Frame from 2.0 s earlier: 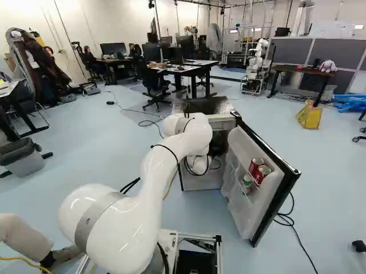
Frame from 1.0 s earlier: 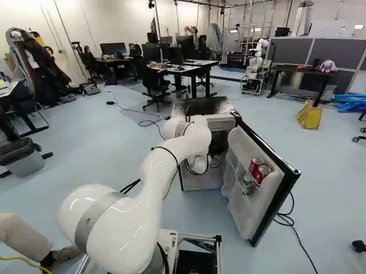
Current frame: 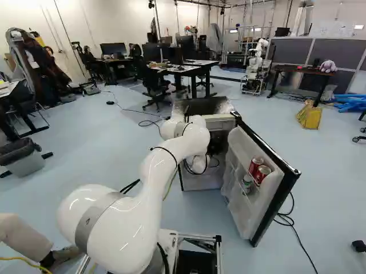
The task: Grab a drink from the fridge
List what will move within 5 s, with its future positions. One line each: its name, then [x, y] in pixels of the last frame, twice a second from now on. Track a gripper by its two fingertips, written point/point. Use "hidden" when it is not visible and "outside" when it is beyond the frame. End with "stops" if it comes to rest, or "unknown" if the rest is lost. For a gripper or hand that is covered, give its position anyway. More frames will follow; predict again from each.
red soda can: hidden hidden hidden hidden hidden hidden [208, 145] [206, 146] [203, 147] [198, 147] [194, 147]
robot's right gripper: [212, 141]/[223, 144] [211, 140]/[222, 143] [214, 140]/[220, 142] [214, 141]/[219, 143] [213, 143]/[219, 144] [212, 144]/[218, 145] [211, 144]/[216, 146] [207, 147]/[213, 148] [203, 147]/[209, 148] [198, 147]/[204, 148] [193, 148]/[200, 149]

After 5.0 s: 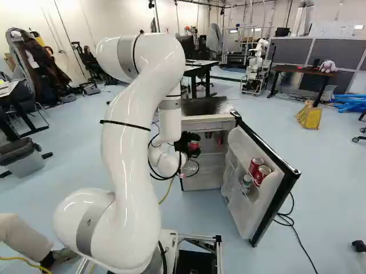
red soda can: [194, 147] [191, 144] [189, 142] [187, 139] [186, 135] [186, 131] [186, 128] [186, 125] [186, 120] [186, 115] [186, 111]
robot's right gripper: [193, 148]/[200, 149] [188, 148]/[196, 149] [187, 144]/[194, 145] [186, 139]/[194, 140] [186, 135]/[194, 136] [185, 131]/[194, 133] [185, 128]/[193, 129] [185, 125]/[193, 126] [185, 121]/[193, 122] [185, 117]/[193, 118] [185, 113]/[193, 114]

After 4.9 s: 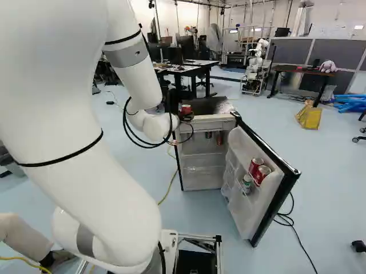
red soda can: [186, 111] [187, 110] [188, 108] [189, 107] stops
robot's right gripper: [185, 113]/[193, 114] [186, 111]/[194, 112] [187, 109]/[195, 110] [188, 108]/[196, 108] [189, 106]/[197, 107] [190, 104]/[197, 105] [190, 104]/[197, 105] [190, 104]/[197, 105] [190, 105]/[197, 106] [188, 105]/[199, 106] [183, 106]/[202, 108]

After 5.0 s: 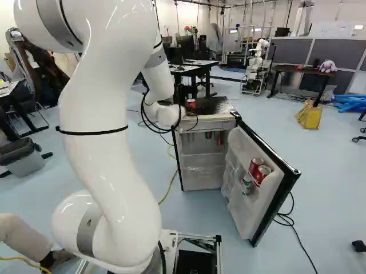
robot's right gripper: [183, 106]/[202, 108] [179, 109]/[200, 111] [176, 113]/[197, 115] [181, 115]/[203, 118] [189, 111]/[212, 115] [197, 114]/[220, 120] [203, 122]/[227, 129] [209, 128]/[232, 137] [217, 126]/[241, 137] [228, 119]/[254, 131] [239, 116]/[266, 128]

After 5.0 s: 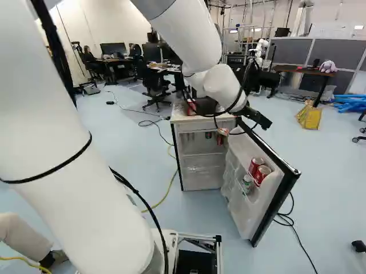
mini fridge door: [259, 179] [259, 179] [259, 179] [259, 179] [259, 179] [259, 179] [259, 179] [259, 179] [259, 179] [256, 180] [251, 181]
robot's right gripper: [239, 116]/[266, 128] [251, 116]/[278, 129] [260, 120]/[288, 134] [268, 125]/[296, 141] [274, 131]/[303, 148] [275, 136]/[303, 153] [273, 142]/[300, 160] [272, 144]/[299, 162] [271, 144]/[298, 162] [269, 145]/[295, 163] [266, 146]/[292, 164]

